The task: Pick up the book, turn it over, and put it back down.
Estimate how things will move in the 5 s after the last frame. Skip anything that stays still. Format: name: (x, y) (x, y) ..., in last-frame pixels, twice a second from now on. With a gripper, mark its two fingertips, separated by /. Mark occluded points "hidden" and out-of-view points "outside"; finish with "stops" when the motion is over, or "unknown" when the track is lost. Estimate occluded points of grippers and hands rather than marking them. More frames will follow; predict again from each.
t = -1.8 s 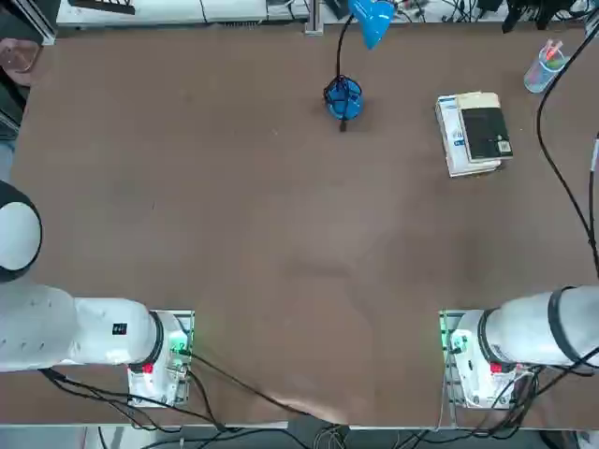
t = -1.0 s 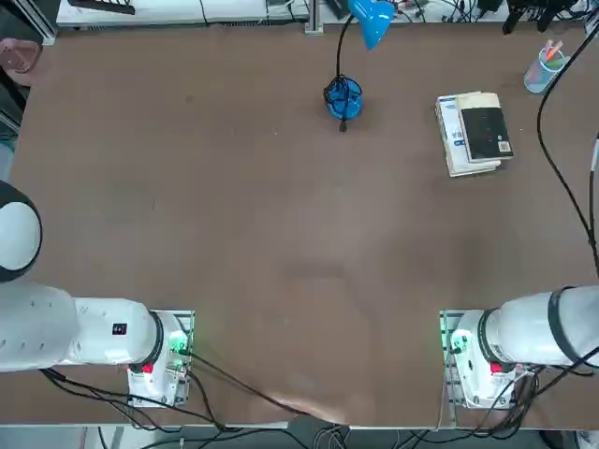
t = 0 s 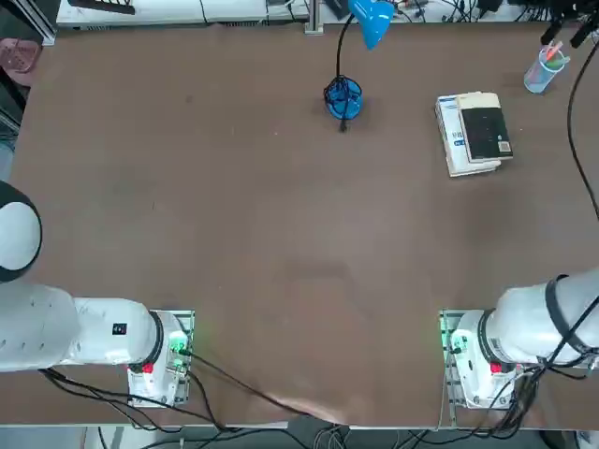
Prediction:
right gripper: (544, 42)/(574, 46) (546, 63)/(563, 76) (546, 87)/(548, 103) (538, 105)/(535, 120) (529, 118)/(525, 131) (524, 116)/(519, 131) (517, 114)/(512, 131) (511, 113)/(506, 131) (507, 110)/(502, 128) (506, 109)/(501, 125) (507, 109)/(503, 122)

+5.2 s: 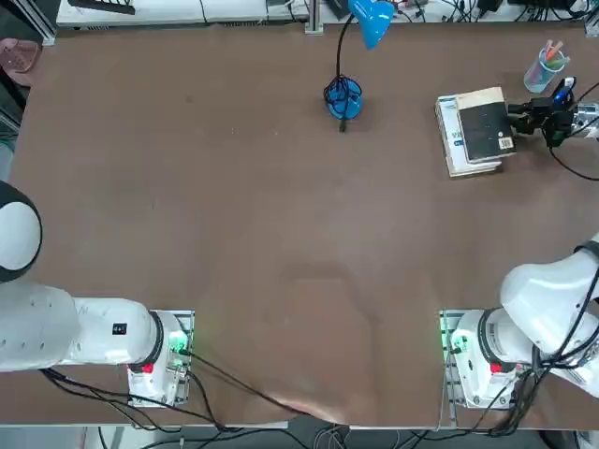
black book with cream band: (485, 124) (490, 122) (494, 120) (499, 118) (504, 117) (512, 114) (522, 107) (521, 104) (522, 96) (511, 90) (501, 91)
right gripper: (507, 109)/(504, 121) (511, 106)/(509, 115) (515, 103)/(514, 110) (519, 99)/(518, 105) (521, 96)/(521, 100) (525, 87)/(526, 91) (529, 75)/(531, 78) (524, 70)/(527, 73) (521, 65)/(524, 66) (504, 64)/(502, 65) (487, 72)/(484, 75)

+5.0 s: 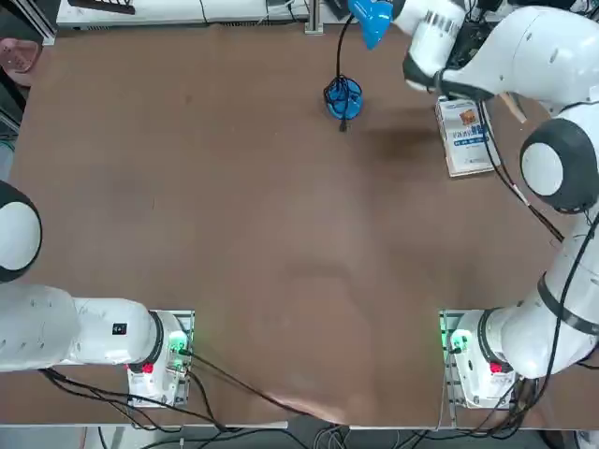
black book with cream band: (501, 91) (490, 104) (481, 116) (475, 118) (472, 122) (471, 123) stops
right gripper: (487, 72)/(484, 75) (474, 91)/(471, 95) (463, 109)/(461, 113) (459, 114)/(457, 119) (455, 120)/(454, 124) (454, 121)/(454, 126) (454, 122)/(453, 128) (453, 123)/(453, 130) (452, 122)/(452, 133) (449, 122)/(450, 137) (446, 123)/(448, 140)

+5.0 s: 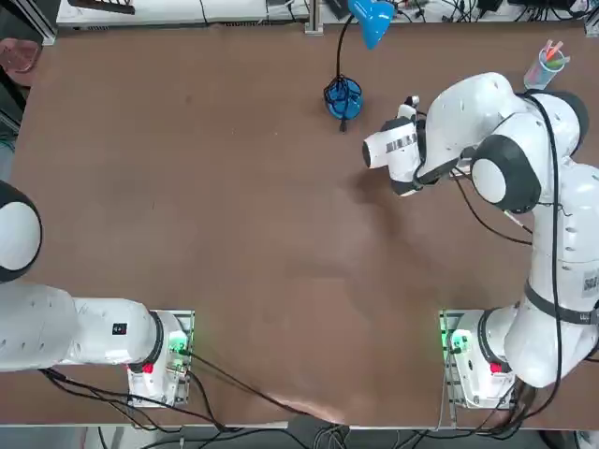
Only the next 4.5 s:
right gripper: (446, 123)/(448, 140) (446, 123)/(448, 140) (447, 115)/(450, 135) (449, 106)/(452, 128) (460, 82)/(458, 107) (471, 50)/(446, 73) (480, 36)/(480, 50) (489, 22)/(513, 27) (499, 25)/(535, 26) (508, 39)/(544, 40)

